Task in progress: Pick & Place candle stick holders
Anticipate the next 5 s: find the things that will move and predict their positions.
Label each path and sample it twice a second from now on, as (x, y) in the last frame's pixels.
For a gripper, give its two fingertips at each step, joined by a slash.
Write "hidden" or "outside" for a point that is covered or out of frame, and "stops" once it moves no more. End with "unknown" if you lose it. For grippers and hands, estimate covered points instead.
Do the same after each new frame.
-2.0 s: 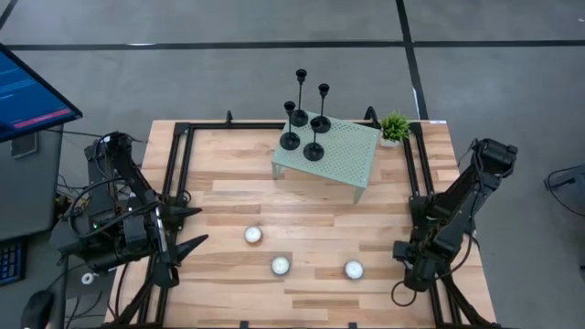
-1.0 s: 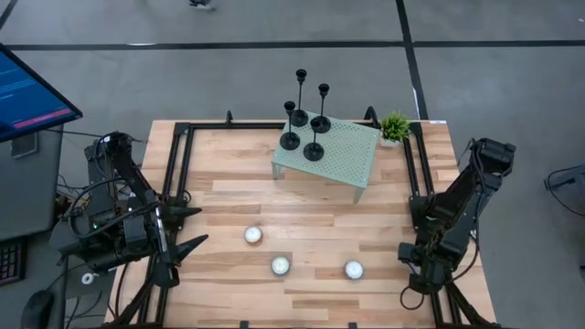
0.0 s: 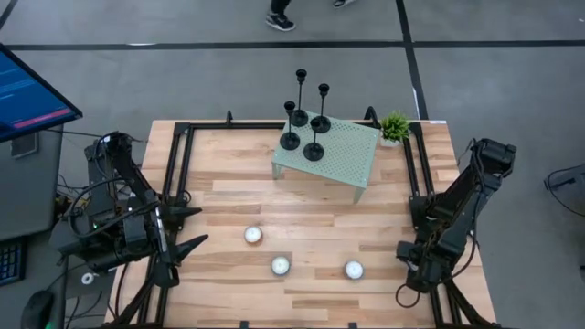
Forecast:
blue patterned candle tin: (414, 266) (395, 236) (377, 207) (366, 169) (363, 141) (357, 142) (357, 142) (356, 143) (356, 142) (352, 136) (350, 134)
right gripper: (420, 273)/(407, 260) (397, 244)/(390, 230) (375, 215)/(373, 199) (361, 177)/(365, 161) (358, 148)/(365, 132) (352, 150)/(360, 133) (356, 143)/(365, 125) (368, 141)/(375, 125) (363, 150)/(366, 147) (355, 144)/(358, 141) (355, 141)/(358, 138)

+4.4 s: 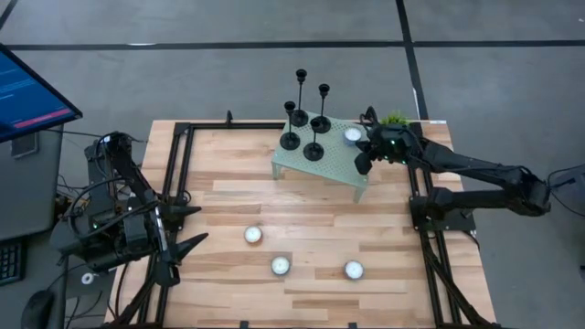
right gripper: (356, 144)/(358, 142) (355, 142)/(358, 139) (354, 139)/(357, 136) (354, 136)/(356, 133) (362, 172)/(364, 166) (360, 208)/(361, 198) (318, 243)/(317, 229) (287, 270)/(287, 249) (277, 275)/(277, 253) stops

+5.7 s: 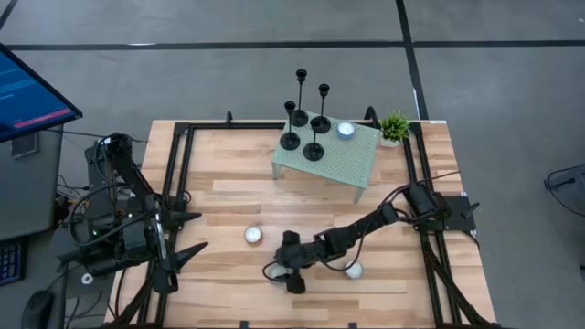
dark patterned candle tin: (278, 272) (280, 283) (280, 282) (280, 282) (278, 282) (282, 273) (287, 262) (295, 244) (318, 197) (340, 151) (337, 161)
right gripper: (275, 279)/(274, 259) (275, 278)/(272, 256) (279, 292)/(270, 270) (279, 295)/(269, 270) (279, 292)/(271, 270) (283, 283)/(275, 262) (288, 272)/(280, 253) (295, 254)/(288, 235) (313, 206)/(312, 188) (330, 159)/(335, 140) (326, 168)/(334, 150)

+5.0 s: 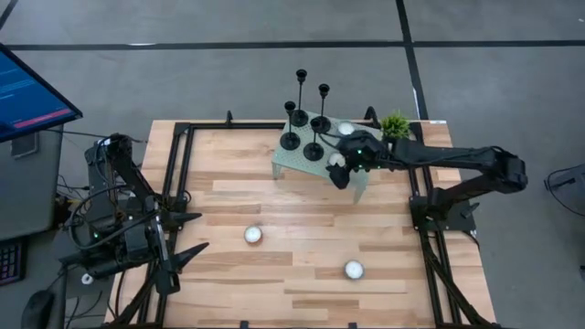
gray patterned candle tin: (354, 271) (354, 271) (354, 271) (354, 271) (354, 271) (354, 271) (354, 271) (354, 271) (355, 268) (359, 249) (373, 183)
right gripper: (326, 168)/(334, 150) (327, 165)/(334, 148) (328, 164)/(336, 144) (328, 158)/(335, 134) (365, 195)/(370, 174) (355, 257)/(360, 236) (347, 277)/(349, 253) (346, 279)/(348, 258) (346, 277)/(349, 259) (349, 260)/(354, 240) (361, 188)/(369, 174)

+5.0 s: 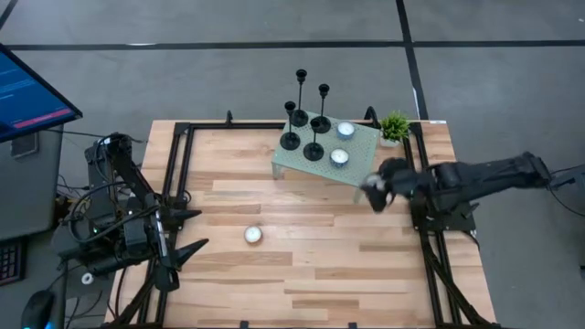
gray patterned candle tin: (373, 183) (370, 167) (368, 151) (366, 139) stops
right gripper: (361, 188)/(369, 174) (359, 172)/(368, 158) (356, 156)/(366, 142) (354, 143)/(364, 127) (360, 129)/(369, 109) (333, 195)/(335, 175) (289, 221)/(290, 198) (256, 240)/(256, 217) (241, 242)/(243, 221) stops

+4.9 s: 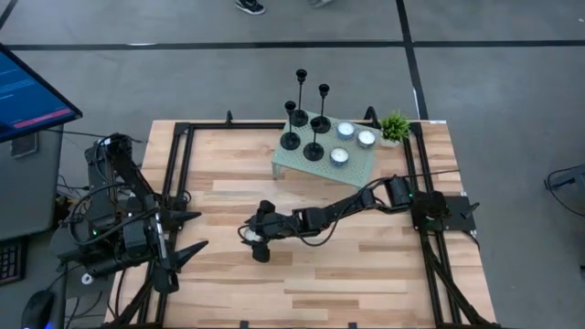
orange candle tin: (253, 235) (255, 237) (257, 240) (273, 228) (310, 206) (346, 194) (364, 177) (363, 168) stops
left gripper: (207, 242)/(201, 214) (207, 241)/(202, 213) (207, 240)/(202, 212) (207, 240)/(202, 212) (207, 240)/(202, 212) (211, 237)/(203, 210) (212, 236)/(204, 209) (212, 236)/(204, 209) (213, 235)/(204, 208) (216, 230)/(207, 204) (214, 206)/(209, 184)
right gripper: (242, 241)/(245, 222) (246, 245)/(248, 226) (249, 249)/(251, 230) (264, 239)/(266, 219) (300, 216)/(303, 196) (335, 201)/(339, 183) (352, 181)/(359, 163) (351, 171)/(360, 154) (350, 169)/(361, 150) (361, 155)/(373, 136) (384, 147)/(392, 127)

